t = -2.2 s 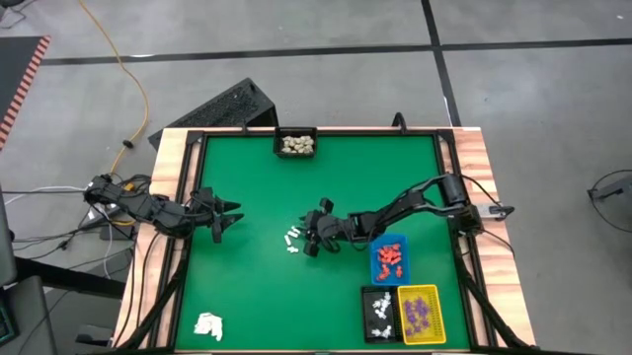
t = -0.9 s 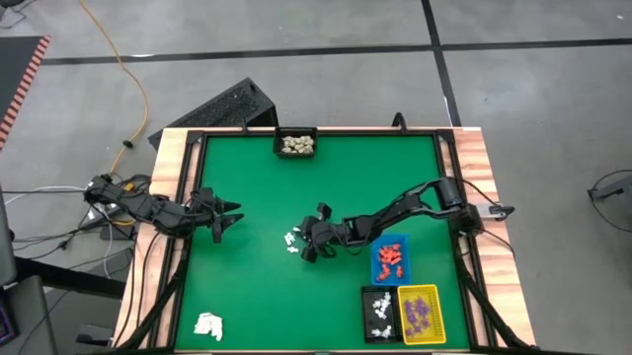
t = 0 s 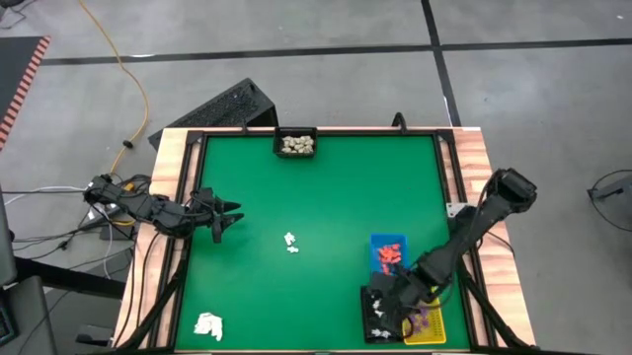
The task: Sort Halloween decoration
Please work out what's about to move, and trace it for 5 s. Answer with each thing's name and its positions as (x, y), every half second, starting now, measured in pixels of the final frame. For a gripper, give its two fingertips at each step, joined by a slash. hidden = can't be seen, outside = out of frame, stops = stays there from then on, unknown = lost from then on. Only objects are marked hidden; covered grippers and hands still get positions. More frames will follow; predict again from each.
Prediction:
robot's right gripper: (379, 309)/(379, 308) (380, 310)/(383, 301) (323, 265)/(324, 254) (295, 245)/(297, 236) (295, 240)/(298, 232) (295, 239)/(298, 231) (296, 240)/(298, 231) (294, 244)/(296, 235) (293, 234)/(296, 226) (293, 227)/(296, 220) (290, 229)/(290, 221)

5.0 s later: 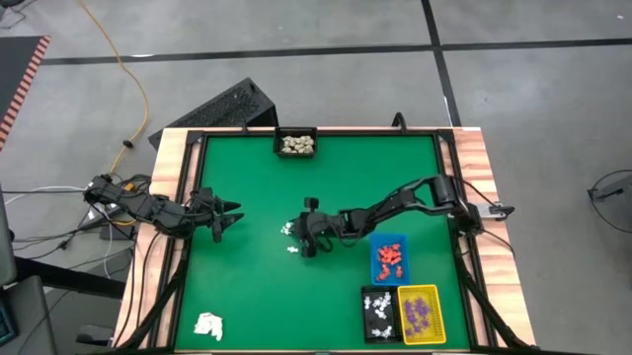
robot's right gripper: (290, 229)/(290, 221) (293, 215)/(294, 208) (288, 212)/(291, 205) (286, 217)/(289, 211) (285, 221)/(289, 214) (292, 229)/(296, 222) (295, 225)/(299, 218) (295, 226)/(299, 220) (295, 227)/(299, 221) (296, 224)/(296, 223) (303, 233)/(303, 232)

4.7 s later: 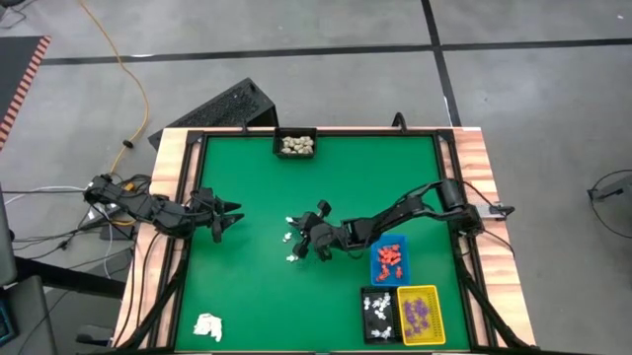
small white ghost decoration: (290, 220) hidden hidden hidden hidden (390, 315) stops
small white ghost decoration: (287, 237) (287, 237) (287, 237) (287, 237) (287, 237) (287, 237) (287, 237) (287, 237) (287, 234) (286, 231) (323, 262)
robot's right gripper: (292, 221)/(293, 220) (328, 258)/(328, 258) (377, 306)/(378, 305) (382, 316)/(384, 311) (351, 304)/(353, 293) (302, 258)/(300, 247) (289, 246)/(286, 236) (287, 240)/(283, 231) (286, 241)/(283, 235) (285, 235)/(285, 234) (318, 260)/(318, 259)

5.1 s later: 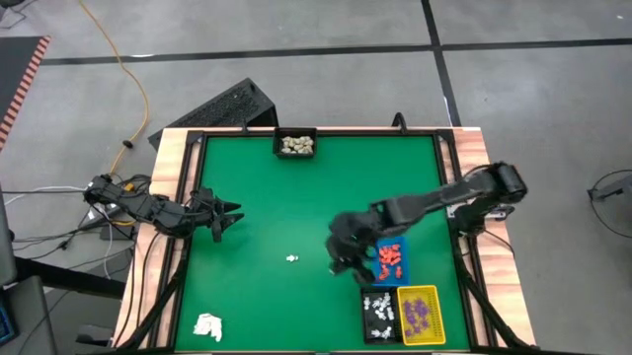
small white ghost decoration: (332, 269) hidden hidden hidden (387, 322) stops
robot's right gripper: (332, 273)/(332, 272) (372, 327)/(371, 326) (381, 320)/(382, 312) (351, 300)/(350, 288) (295, 266)/(294, 255) (288, 263)/(287, 253) (290, 259)/(290, 254) (288, 254)/(288, 254) (315, 259)/(315, 258) (304, 256)/(307, 245) (303, 256)/(307, 246)

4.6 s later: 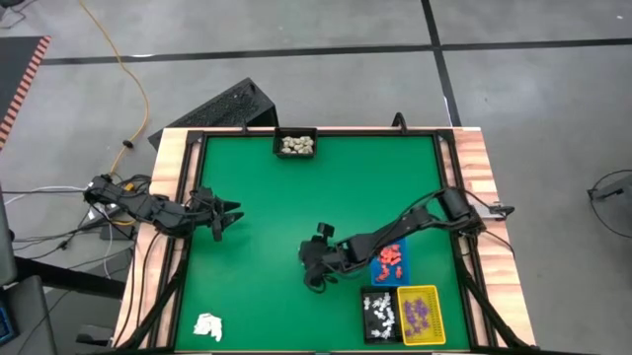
small white ghost decoration: hidden hidden (302, 250) (332, 265) (366, 284) (384, 303) (386, 307) (388, 311) stops
robot's left gripper: (241, 205)/(244, 213) (241, 205)/(244, 213) (241, 205)/(244, 213) (241, 205)/(244, 213) (241, 205)/(244, 213) (241, 205)/(244, 213) (240, 204)/(243, 210) (243, 210)/(244, 218) (232, 207)/(228, 219) (231, 207)/(227, 219) (239, 215)/(236, 227)
robot's right gripper: (301, 257)/(305, 245) (304, 256)/(307, 248) (305, 251)/(305, 250) (321, 255)/(321, 254) (374, 288)/(374, 286) (384, 306)/(386, 299) (367, 295)/(370, 285) (353, 288)/(353, 276) (353, 240)/(352, 229) (386, 210)/(385, 200) (394, 207)/(394, 198)

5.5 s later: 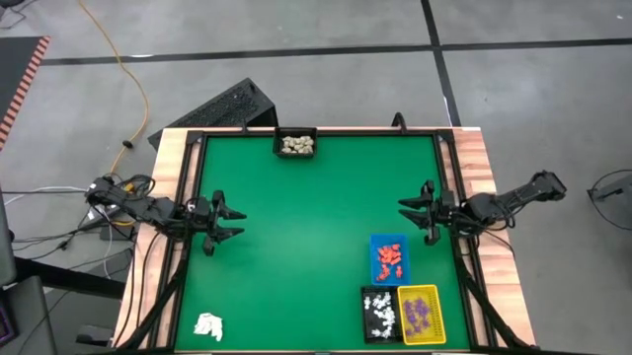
robot's left gripper: (246, 217)/(244, 229) (246, 216)/(244, 228) (244, 235)/(239, 247) stops

